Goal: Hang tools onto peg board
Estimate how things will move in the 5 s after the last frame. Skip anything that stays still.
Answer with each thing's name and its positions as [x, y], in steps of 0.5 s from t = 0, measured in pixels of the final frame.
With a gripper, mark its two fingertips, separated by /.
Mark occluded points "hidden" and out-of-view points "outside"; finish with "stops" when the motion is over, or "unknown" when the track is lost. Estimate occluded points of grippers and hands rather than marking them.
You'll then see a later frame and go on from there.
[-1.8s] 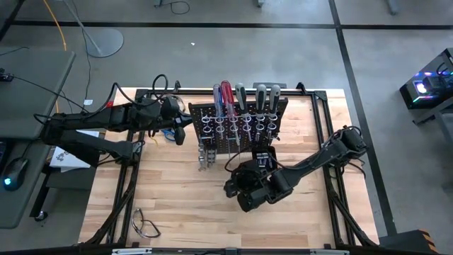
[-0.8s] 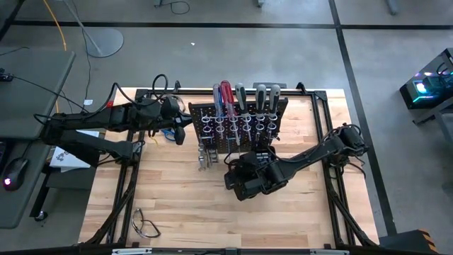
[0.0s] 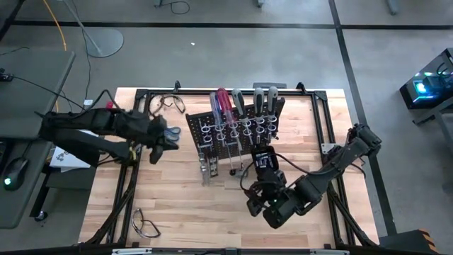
robot's left gripper: [179, 146]/[179, 146] [153, 137]/[153, 137] [159, 143]/[160, 152] [158, 139]/[162, 150] [166, 126]/[169, 137] [173, 128]/[169, 137] [174, 131]/[171, 138] [172, 135]/[172, 137] [178, 132]/[178, 132] [180, 127]/[180, 129] [178, 123]/[178, 134]

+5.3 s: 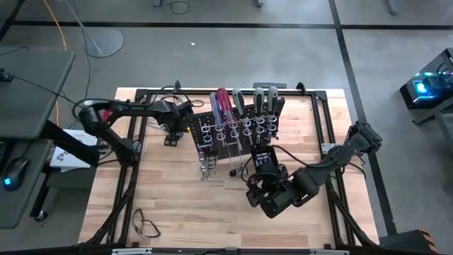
blue-handled scissors: [166, 130] [168, 130] [170, 130] [174, 133] [178, 135] [184, 132] [176, 137] [172, 141] stops
robot's left gripper: [177, 128]/[175, 139] [176, 132]/[176, 138] [182, 130]/[182, 135] [186, 124]/[186, 124] [191, 124]/[192, 129] [192, 129]/[194, 132] [192, 130]/[192, 131] [187, 128]/[187, 128] [172, 133]/[173, 138] [164, 138]/[164, 138] [172, 134]/[172, 134]

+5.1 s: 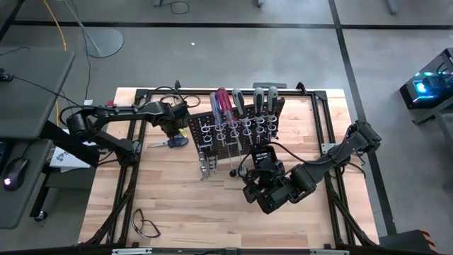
blue-handled scissors: [170, 143] [170, 143] [171, 145] [171, 169] [171, 176] [171, 172] [171, 167] stops
black pegboard with tools: [236, 131] [236, 131] [236, 131] [232, 146] [231, 152] [231, 152] [231, 152] [231, 152] [231, 152] [233, 149] [241, 138]
robot's left gripper: [175, 133]/[175, 133] [182, 133]/[182, 133] [182, 144]/[182, 144] [183, 167]/[183, 167] [182, 170]/[182, 170] [173, 157]/[173, 157] [160, 160]/[160, 160] [169, 185]/[169, 185] [191, 203]/[191, 203] [203, 189]/[203, 189] [211, 167]/[211, 167]
robot's right gripper: [243, 179]/[253, 171] [243, 179]/[253, 171] [244, 177]/[254, 170] [254, 169]/[264, 160] [252, 168]/[261, 158] [251, 179]/[259, 168] [250, 175]/[257, 165] [250, 174]/[258, 163] [250, 169]/[258, 159] stops

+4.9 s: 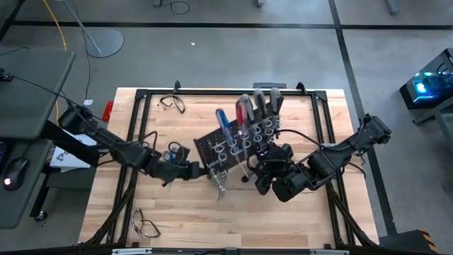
blue-handled scissors: [171, 166] [171, 166] [171, 166] [171, 166] [171, 166] [171, 166] [171, 166] [171, 166] [171, 166] [171, 174] [170, 176]
black pegboard with tools: [240, 140] [245, 129] [247, 124] stops
robot's left gripper: [209, 171]/[209, 171] [214, 148]/[214, 148] [214, 137]/[214, 137] [214, 133]/[214, 133] [206, 147]/[206, 147] [174, 155]/[174, 155] [165, 153]/[171, 155] [166, 156]/[176, 157] [167, 156]/[174, 157] [176, 166]/[178, 167] [167, 161]/[167, 161]

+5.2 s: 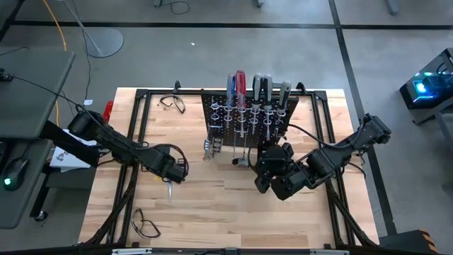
robot's left gripper: [167, 164]/[169, 164] [169, 164]/[173, 163] [171, 162]/[175, 162] [172, 163]/[176, 163] [172, 164]/[175, 166] [178, 164]/[179, 164] [164, 183]/[164, 183] [147, 194]/[147, 194] [147, 193]/[147, 193] stops

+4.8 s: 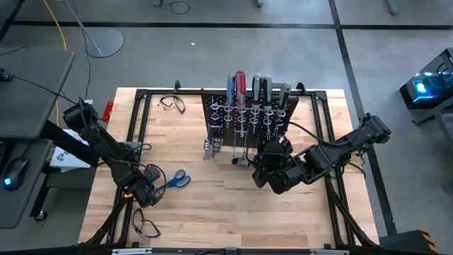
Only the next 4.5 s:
blue-handled scissors: [173, 183] [174, 185] [181, 187] [198, 189] [216, 191] [219, 193] [222, 195] [225, 197] hidden hidden
robot's left gripper: [149, 190]/[149, 190] [150, 190]/[150, 190] [152, 190]/[152, 190] [170, 187]/[170, 187] [192, 192]/[192, 192] [198, 195]/[198, 195] [202, 197]/[202, 197] [202, 197]/[202, 197] [201, 197]/[201, 197] [192, 194]/[192, 194]
robot's right gripper: [250, 161]/[259, 152] [250, 161]/[259, 151] [250, 161]/[259, 152] [250, 184]/[258, 174] [231, 212]/[238, 202] [235, 204]/[241, 194] [235, 198]/[235, 186] [237, 204]/[235, 192] [241, 203]/[241, 200] [239, 202]/[239, 202]

